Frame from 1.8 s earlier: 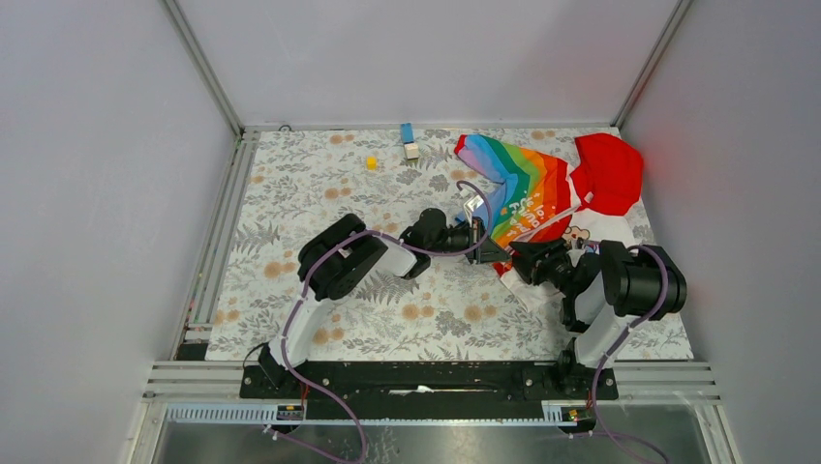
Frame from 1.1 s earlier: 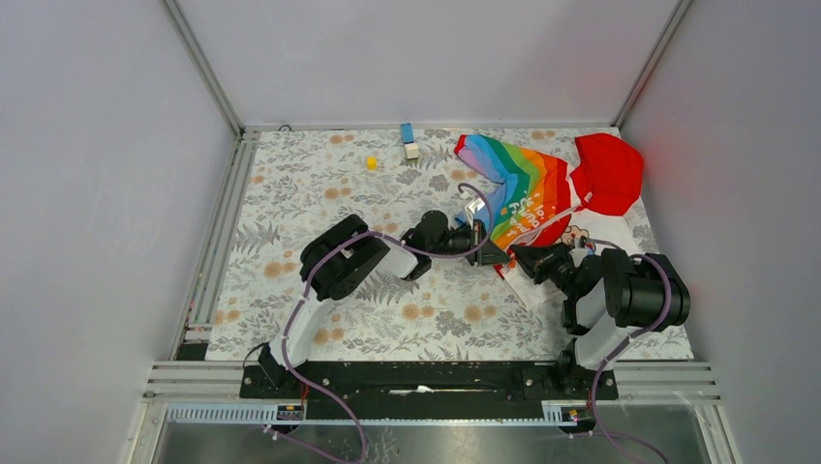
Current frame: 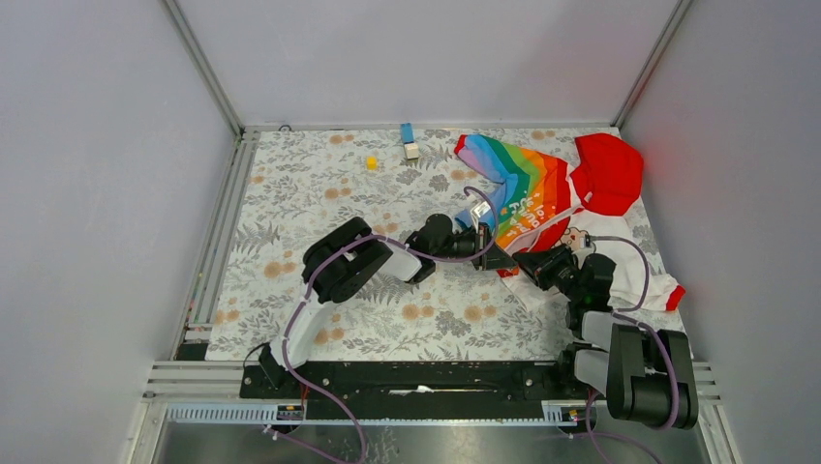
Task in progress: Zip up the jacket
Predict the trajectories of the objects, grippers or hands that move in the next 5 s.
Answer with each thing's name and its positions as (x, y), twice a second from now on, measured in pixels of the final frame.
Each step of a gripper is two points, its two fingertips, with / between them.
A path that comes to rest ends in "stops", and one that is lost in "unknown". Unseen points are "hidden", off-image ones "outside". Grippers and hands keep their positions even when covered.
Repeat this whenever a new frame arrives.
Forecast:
robot's left gripper: (516, 263)/(517, 263) (508, 254)/(517, 260) (495, 223)/(514, 236) (491, 244)/(505, 257) (488, 242)/(506, 259) (488, 242)/(506, 258) (490, 237)/(505, 250) (490, 246)/(499, 255) (500, 245)/(505, 249) (504, 231)/(505, 231) (512, 245)/(513, 245)

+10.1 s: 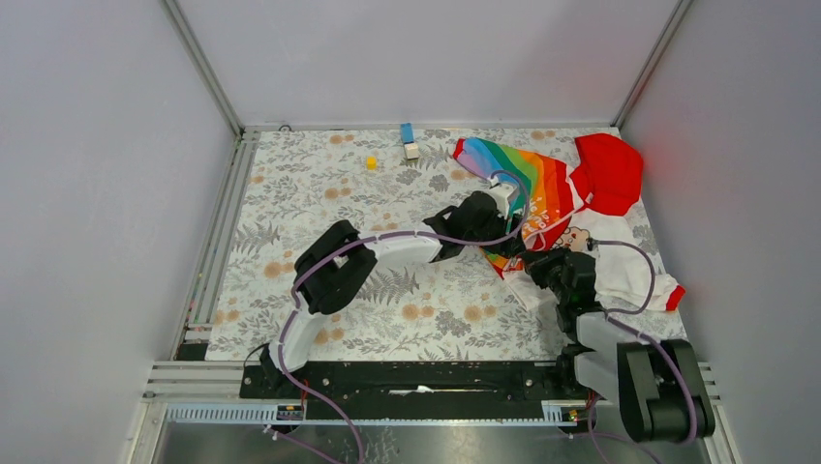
robot's left gripper: (505, 239)/(524, 247) (498, 229)/(513, 241) (500, 253)/(510, 263) (512, 259)/(512, 260) (509, 240)/(509, 241) (505, 246)/(505, 247) stops

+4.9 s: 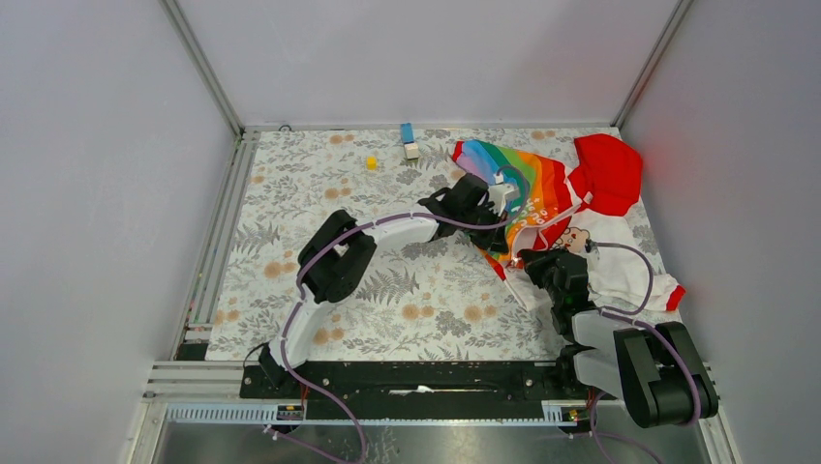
robot's left gripper: (508, 252)/(508, 252) (508, 254)/(509, 254) (507, 260)/(507, 260) (502, 261)/(504, 263) (496, 263)/(505, 267) (507, 265)/(509, 266) (504, 266)/(505, 266) (495, 267)/(495, 267) (486, 267)/(487, 267) stops
robot's right gripper: (523, 251)/(523, 251) (523, 249)/(523, 249) (522, 251)/(522, 251) (521, 253)/(521, 253) (521, 252)/(521, 252) (521, 252)/(521, 252) (517, 252)/(517, 252) (507, 254)/(507, 254) (492, 238)/(498, 252) (500, 255)/(525, 272) (493, 255)/(523, 244)

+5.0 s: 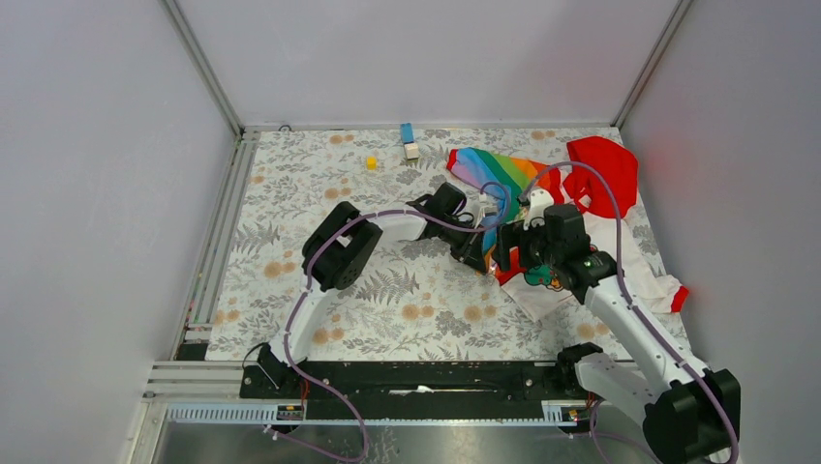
robot's right gripper: (493, 255)/(523, 245) (494, 252)/(508, 251) (492, 268)/(500, 272) (490, 274)/(499, 279) (486, 272)/(495, 277) (483, 270)/(489, 273) (482, 269)/(485, 270) (484, 270)/(484, 270) (486, 261)/(486, 261) (491, 251)/(491, 251) (513, 228)/(513, 228)

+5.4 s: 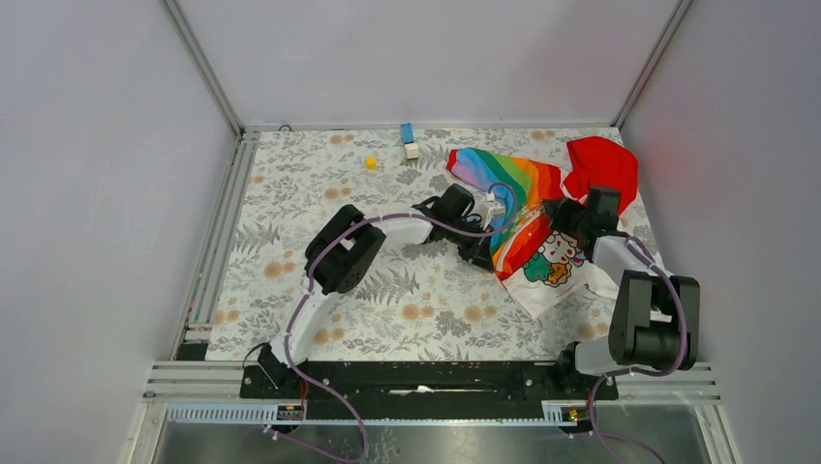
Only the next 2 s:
robot's left gripper: (493, 271)/(494, 271) (493, 272)/(493, 272) (494, 269)/(494, 269) (489, 261)/(500, 271) (447, 214)/(472, 231)
robot's right gripper: (545, 201)/(545, 201) (579, 180)/(579, 180) (586, 188)/(586, 188) (601, 179)/(597, 204) (516, 205)/(549, 218)

